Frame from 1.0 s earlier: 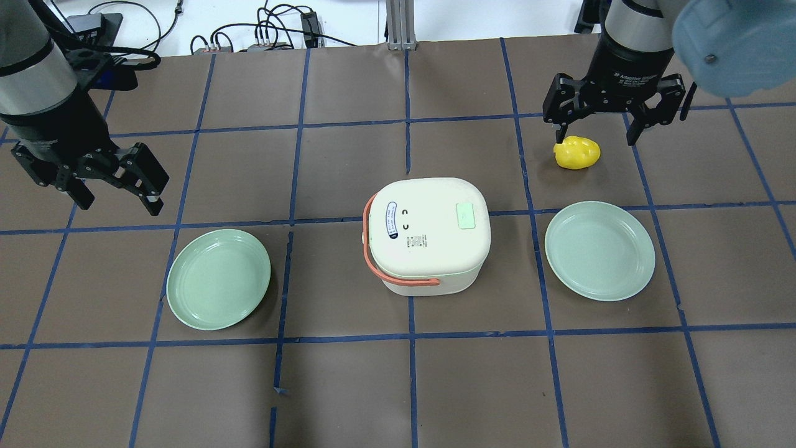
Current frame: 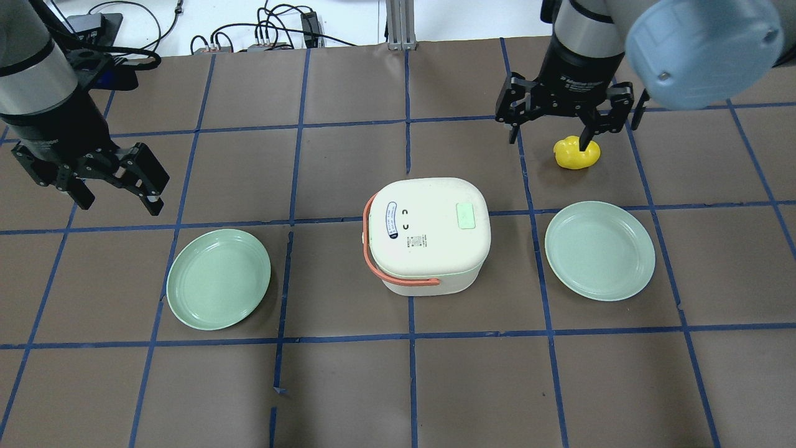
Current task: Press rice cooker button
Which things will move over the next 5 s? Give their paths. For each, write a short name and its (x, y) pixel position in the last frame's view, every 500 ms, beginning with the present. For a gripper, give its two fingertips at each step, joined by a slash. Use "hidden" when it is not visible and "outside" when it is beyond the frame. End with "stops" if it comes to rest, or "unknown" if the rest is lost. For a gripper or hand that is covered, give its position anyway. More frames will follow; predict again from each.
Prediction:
robot's right gripper: (515, 138)/(579, 145) (469, 161)/(517, 167) (467, 189)/(480, 190) (464, 197)/(472, 197) (464, 206)/(464, 206) (465, 216)/(466, 216) (465, 217)/(466, 217) (464, 220)/(466, 220) (463, 221)/(466, 221) (474, 228)/(477, 228) (490, 194)/(493, 194)

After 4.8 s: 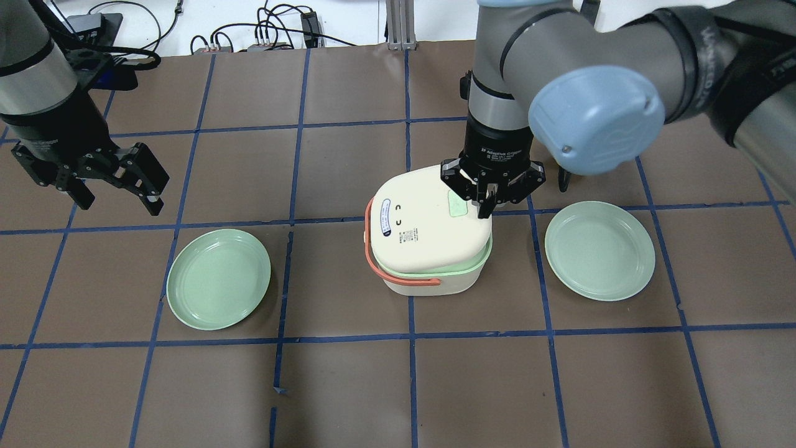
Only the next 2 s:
robot's right gripper: (483, 213)/(486, 213) (495, 154)/(511, 152) (526, 110)/(579, 100) (531, 107)/(591, 97) (534, 128)/(598, 122)

